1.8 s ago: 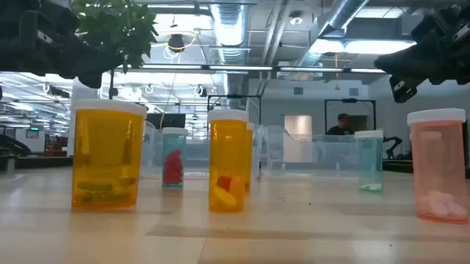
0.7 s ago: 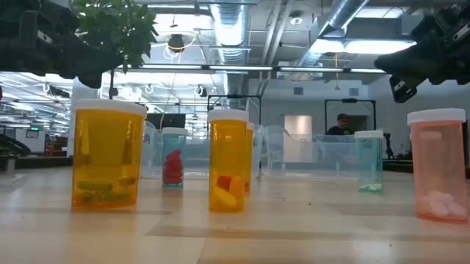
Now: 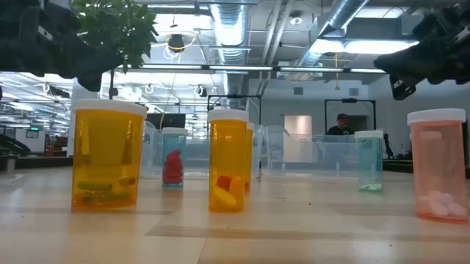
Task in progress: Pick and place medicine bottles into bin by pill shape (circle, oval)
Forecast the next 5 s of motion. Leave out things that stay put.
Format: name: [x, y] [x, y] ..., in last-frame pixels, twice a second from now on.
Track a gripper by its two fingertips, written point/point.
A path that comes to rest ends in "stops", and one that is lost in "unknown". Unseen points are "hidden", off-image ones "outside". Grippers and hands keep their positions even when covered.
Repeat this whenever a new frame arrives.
pale yellow pill bottle: [432, 164] [432, 164] [432, 164] [432, 164] [432, 164] [432, 164] [431, 164] [427, 164] [424, 164] [410, 144] [381, 116]
robot's left gripper: [123, 66]/[123, 66] [125, 59]/[125, 59] [126, 39]/[125, 36] [126, 13]/outside outside outside outside outside stops
robot's right gripper: [377, 64]/[374, 67] [376, 60]/[374, 64] [378, 39]/[373, 47] [387, 17]/[371, 39] [404, 52]/[385, 72] [425, 103]/[404, 112] [431, 109]/[403, 117] [429, 134]/[401, 137] [423, 139]/[402, 140] [419, 141]/[408, 141] [368, 82]/[362, 86]

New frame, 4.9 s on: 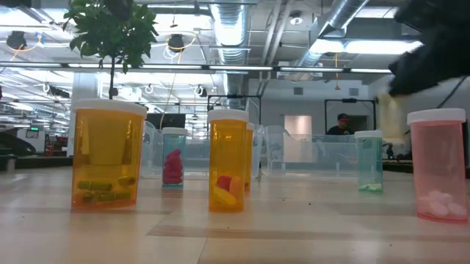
pale yellow pill bottle: [392, 118] [334, 106] [301, 119] [287, 145] [280, 156] stops
robot's right gripper: [384, 93]/[376, 97] [323, 80]/[322, 82] [293, 110]/[295, 110] [278, 137]/[280, 135] [276, 148]/[277, 145] [278, 151]/[280, 146] [282, 105]/[284, 105] [364, 57]/[353, 70] [379, 91]/[365, 101] [369, 115]/[352, 125] [362, 146]/[348, 150]

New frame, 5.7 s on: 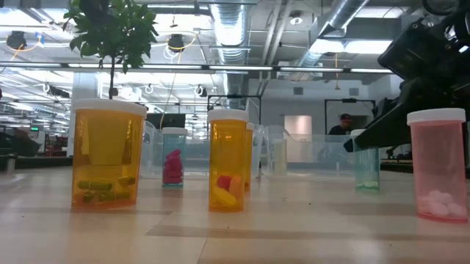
teal bottle with white pills: [366, 160] [329, 98] [319, 121] [307, 145] [303, 155] stops
robot's right gripper: [354, 145]/[348, 147] [320, 81]/[318, 85] [309, 107]/[311, 108] [297, 133]/[300, 133] [295, 148]/[297, 147] [293, 149]/[297, 148] [295, 103]/[297, 106] [401, 33]/[375, 59] outside outside outside

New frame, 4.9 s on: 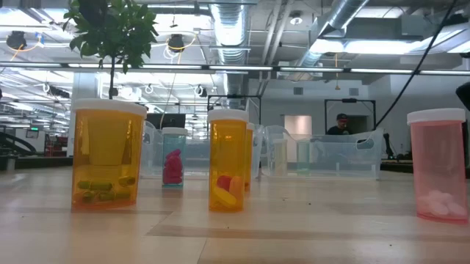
small amber pill bottle: hidden hidden hidden [367, 93] [342, 111] [337, 126] [332, 140] [330, 147] [327, 154] [326, 158] [326, 158]
robot's right gripper: outside outside [463, 90]/[432, 98] [344, 72]/[342, 74] [325, 113]/[327, 111] [324, 132]/[327, 131] [320, 130]/[323, 130] [315, 138]/[318, 138] [313, 151]/[316, 150] [313, 153]/[317, 150] [310, 143]/[315, 141]

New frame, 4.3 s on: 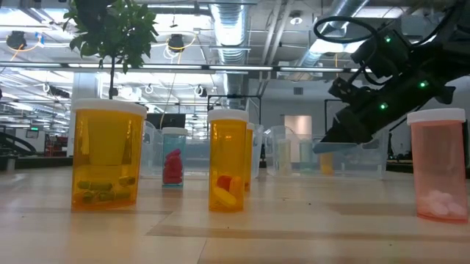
robot's right gripper: [313, 152]/[317, 150] [312, 151]/[316, 148] [310, 122]/[314, 123] [334, 71]/[327, 75] [356, 15]/[330, 31] [433, 48]/[378, 71] [458, 85]/[388, 102] [463, 95]/[391, 110] [464, 96]/[392, 111] [466, 114]/[393, 124] [458, 124]/[389, 132]

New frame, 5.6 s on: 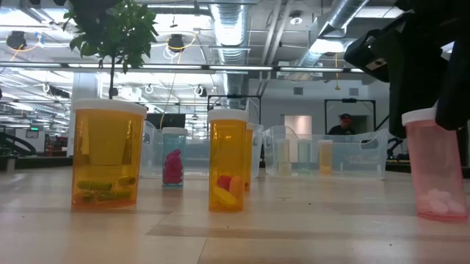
pink pill bottle: [436, 164] [395, 120] [316, 79] [311, 128] [318, 131] [316, 145] [314, 155] stops
robot's right gripper: [447, 130]/[402, 134] [399, 90]/[372, 97] [315, 63]/[309, 67] [309, 116]/[304, 115] [319, 121]/[314, 121] [312, 136]/[308, 135] [311, 144]/[308, 142] [312, 150]/[308, 148] [313, 150]/[309, 148] [317, 135]/[310, 134] [288, 70]/[280, 77]

